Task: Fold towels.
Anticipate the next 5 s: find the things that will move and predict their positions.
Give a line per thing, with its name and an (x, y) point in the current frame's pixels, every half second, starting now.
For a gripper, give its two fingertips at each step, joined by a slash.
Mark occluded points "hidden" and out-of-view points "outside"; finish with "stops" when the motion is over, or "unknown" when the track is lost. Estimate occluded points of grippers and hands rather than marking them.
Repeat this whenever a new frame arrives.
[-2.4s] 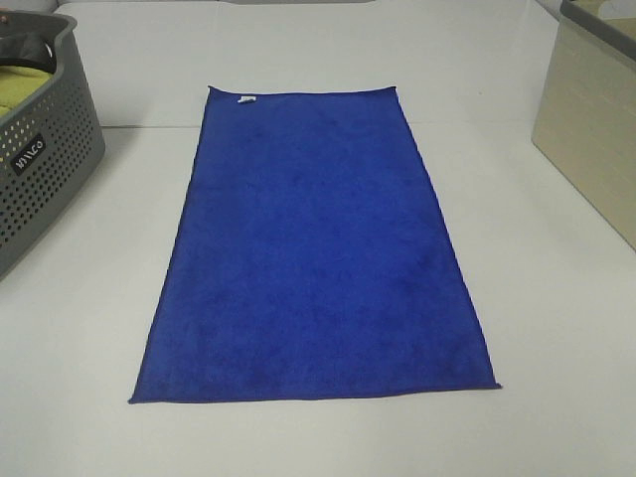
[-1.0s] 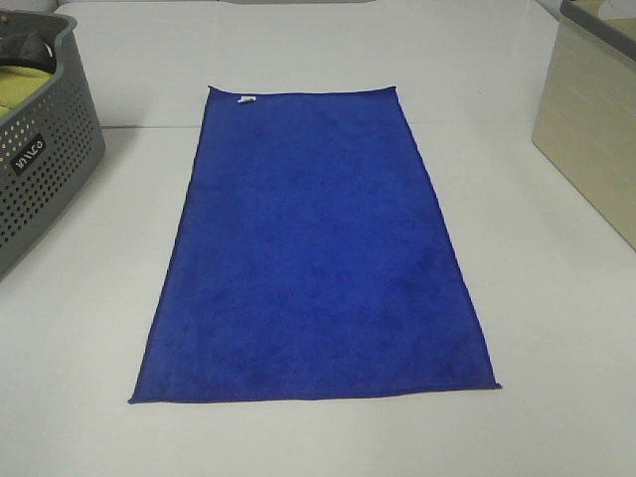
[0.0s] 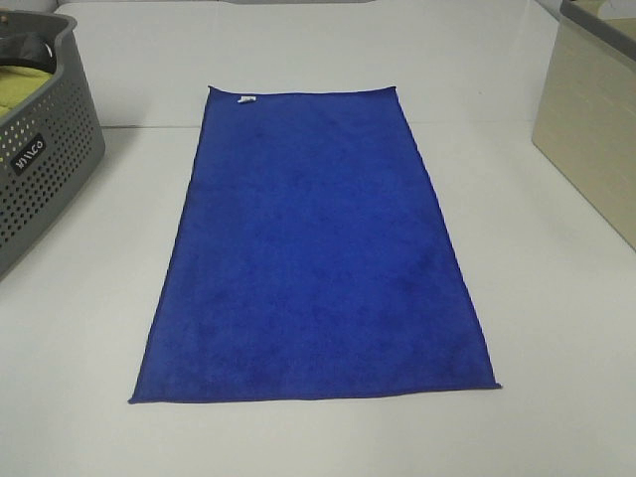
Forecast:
left gripper: outside outside outside outside outside outside (118, 314)/(67, 346) (158, 320)/(108, 350) (198, 327)/(149, 354) (207, 335)/(177, 353) (198, 344)/(195, 350)
right gripper: outside outside outside outside outside outside (554, 249)/(617, 277) (511, 279)/(568, 305) (469, 309)/(520, 333) (451, 326)/(483, 343) (451, 335)/(457, 342)

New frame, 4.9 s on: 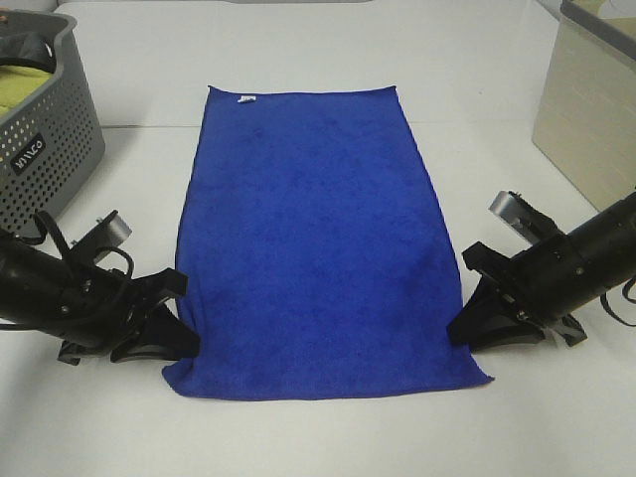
blue towel: (314, 256) (314, 267) (314, 301) (315, 282) (316, 223) (317, 179) (313, 169) (313, 171) (312, 177) stops
left gripper: (198, 344)/(195, 350) (184, 361)/(181, 368) (152, 417)/(147, 427) (150, 357)/(146, 367) (172, 211)/(169, 219) (193, 119)/(191, 125) (204, 102)/(201, 109) (209, 112)/(205, 118) (213, 118)/(206, 123) (216, 127)/(188, 140) (218, 163)/(174, 186)
right gripper: (449, 334)/(456, 341) (465, 350)/(470, 358) (490, 402)/(495, 412) (488, 337)/(492, 347) (466, 183)/(470, 191) (442, 102)/(446, 108) (425, 100)/(429, 106) (413, 103)/(417, 109) (398, 111)/(419, 116) (405, 132)/(441, 139) (425, 155)/(464, 164)

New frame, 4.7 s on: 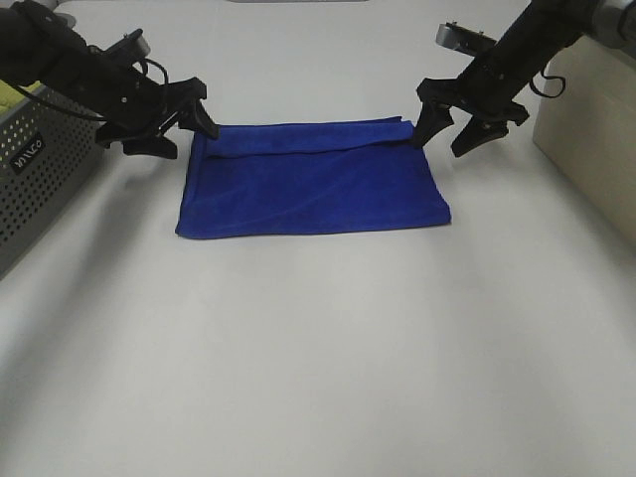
blue towel: (312, 181) (312, 181) (313, 181) (315, 189) (316, 227) (317, 252) (313, 212) (306, 205) stops
left gripper: (217, 134)/(175, 153) (219, 174)/(175, 197) (219, 197)/(188, 214) (213, 223)/(208, 225) (194, 262)/(189, 264) (180, 276)/(176, 278) (194, 193)/(190, 196) (200, 185)/(192, 189) (207, 188)/(177, 199) (214, 192)/(163, 210) (203, 202)/(191, 207)
right gripper: (415, 143)/(454, 152) (421, 168)/(458, 180) (420, 189)/(445, 201) (432, 209)/(436, 213) (452, 256)/(457, 260) (468, 272)/(474, 277) (447, 185)/(452, 189) (431, 177)/(439, 182) (427, 175)/(453, 185) (423, 172)/(466, 187) (423, 173)/(471, 190)

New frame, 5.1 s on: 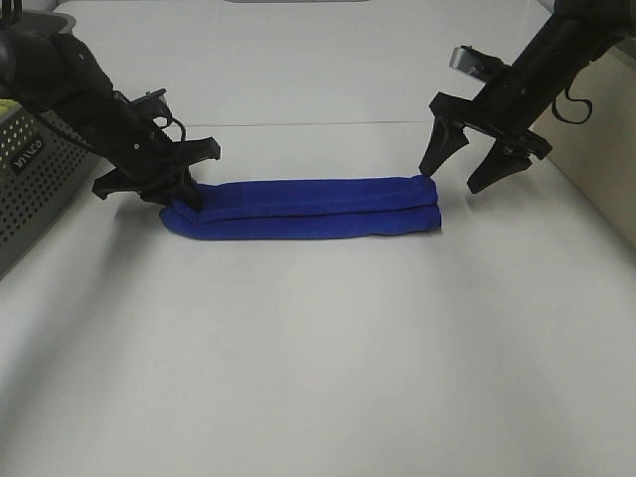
blue towel: (302, 208) (267, 196) (284, 190) (307, 200) (314, 200) (314, 200) (314, 200) (318, 203) (327, 204) (334, 206) (334, 206)
left gripper: (201, 204)/(196, 207) (175, 152)/(169, 155) (247, 117)/(241, 120) (324, 167)/(317, 170) (360, 131)/(327, 155) (315, 83)/(285, 108) (254, 72)/(227, 99) (254, 77)/(226, 103) (253, 79)/(225, 105) (234, 82)/(207, 108) (147, 89)/(123, 114)
right gripper: (423, 173)/(471, 190) (424, 175)/(472, 190) (424, 175)/(472, 190) (424, 175)/(472, 190) (416, 164)/(463, 183) (362, 106)/(401, 139) (262, 139)/(302, 172) (314, 157)/(349, 189) (344, 172)/(381, 197) (386, 186)/(424, 205) (474, 190)/(510, 210)

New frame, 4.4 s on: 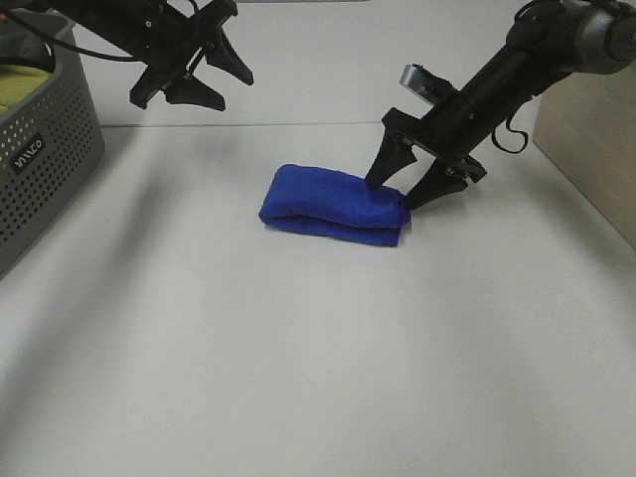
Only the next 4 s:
left gripper: (251, 81)/(224, 106) (165, 88)/(140, 113) (78, 95)/(56, 120) (20, 99)/(0, 124) outside outside outside outside outside
right gripper: (369, 185)/(406, 204) (457, 189)/(492, 209) (544, 193)/(579, 215) (603, 196)/(634, 219) outside outside outside outside outside

